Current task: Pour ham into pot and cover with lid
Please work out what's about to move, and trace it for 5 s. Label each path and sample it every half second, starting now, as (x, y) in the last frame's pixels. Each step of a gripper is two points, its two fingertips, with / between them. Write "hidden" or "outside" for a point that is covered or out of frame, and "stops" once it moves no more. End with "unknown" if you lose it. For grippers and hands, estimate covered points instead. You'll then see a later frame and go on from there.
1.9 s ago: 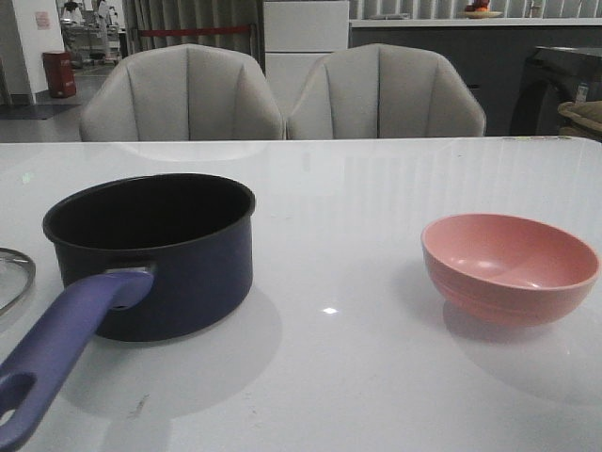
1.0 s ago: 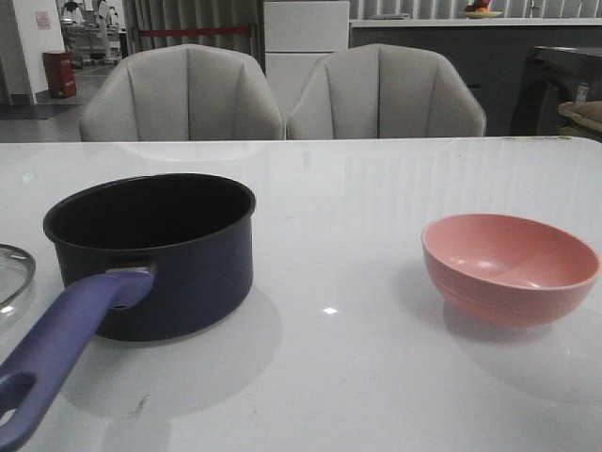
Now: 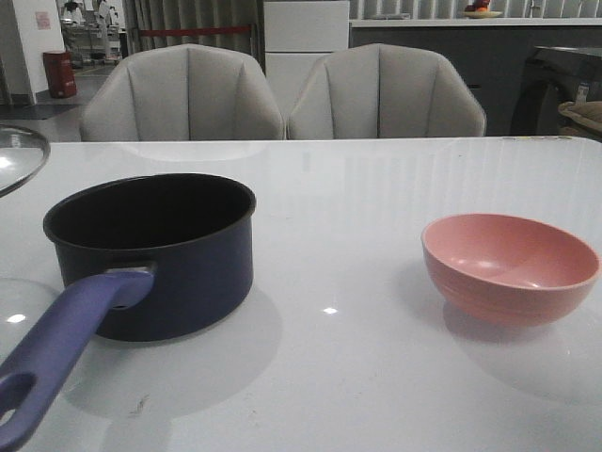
glass lid with blue knob: (14, 159) (64, 149) (139, 184) (144, 188) (150, 190) (151, 190) (148, 195) (146, 200) (143, 205) stops
black robot gripper: outside (21, 108)/(90, 122) (103, 148)/(167, 164) (110, 150)/(174, 166) (119, 151)/(183, 167) (120, 151)/(183, 168) (117, 154)/(180, 172) (114, 161)/(180, 180) (111, 168)/(182, 189) (122, 141)/(194, 161) (46, 75)/(104, 99)

